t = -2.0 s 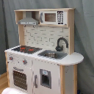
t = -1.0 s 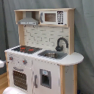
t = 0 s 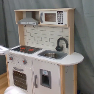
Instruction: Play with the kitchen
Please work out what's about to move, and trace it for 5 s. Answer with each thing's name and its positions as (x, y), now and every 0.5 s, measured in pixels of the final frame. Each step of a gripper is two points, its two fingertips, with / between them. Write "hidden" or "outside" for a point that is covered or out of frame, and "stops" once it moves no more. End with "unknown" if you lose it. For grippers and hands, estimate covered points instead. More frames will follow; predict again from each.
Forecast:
gripper: (4, 47)/(10, 49) (6, 42)/(12, 44) (9, 39)/(15, 40) (11, 36)/(17, 37) (14, 33)/(20, 33) (16, 30)/(22, 30) (19, 27)/(26, 27) (25, 26)/(31, 26) (31, 24)/(38, 25) (36, 22)/(43, 23) (36, 21)/(43, 22)

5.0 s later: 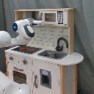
white toy microwave door: (53, 18) (53, 18) (53, 18) (53, 18) (52, 18) stops
gripper: (36, 21)/(43, 22) (37, 21)/(44, 21) (38, 20)/(45, 20) (41, 20)/(41, 20) (40, 20)/(40, 20) (39, 20)/(39, 20) (38, 21)/(38, 21) (34, 20)/(39, 20) (31, 19)/(39, 20) (22, 13)/(30, 13) (18, 9)/(26, 8)

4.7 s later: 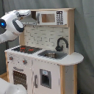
gripper: (20, 11)/(28, 10) (18, 8)/(26, 8) (16, 7)/(24, 7) (16, 7)/(24, 8) (16, 7)/(24, 8) (16, 7)/(24, 9) (15, 8)/(23, 10) (15, 8)/(22, 11) (14, 8)/(22, 12) (13, 8)/(21, 13) (14, 9)/(21, 14)

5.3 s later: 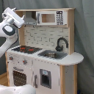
gripper: (17, 8)/(23, 14) (21, 8)/(27, 15) (24, 10)/(30, 17) (27, 12)/(31, 20) (28, 14)/(32, 22) (29, 16)/(31, 20) (31, 18)/(31, 18) (33, 18)/(33, 18) (36, 19)/(36, 19) (40, 19)/(40, 19) (40, 19)/(40, 19)

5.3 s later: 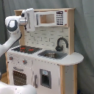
gripper: (40, 20)/(40, 20) (40, 22)/(40, 22) (41, 23)/(41, 23) (40, 24)/(40, 24) (38, 18)/(39, 28) (34, 18)/(35, 27) (26, 18)/(27, 27) (17, 19)/(20, 28) (12, 22)/(16, 30) (7, 27)/(11, 35) (3, 31)/(7, 38)

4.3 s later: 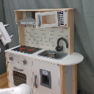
gripper: (9, 25)/(13, 33) (4, 30)/(8, 37) (1, 34)/(6, 41) (0, 40)/(5, 46) (1, 44)/(6, 50) (2, 47)/(7, 54) (3, 51)/(8, 57) (4, 52)/(10, 58) (6, 53)/(11, 59) (7, 54)/(11, 60) (8, 55)/(12, 62)

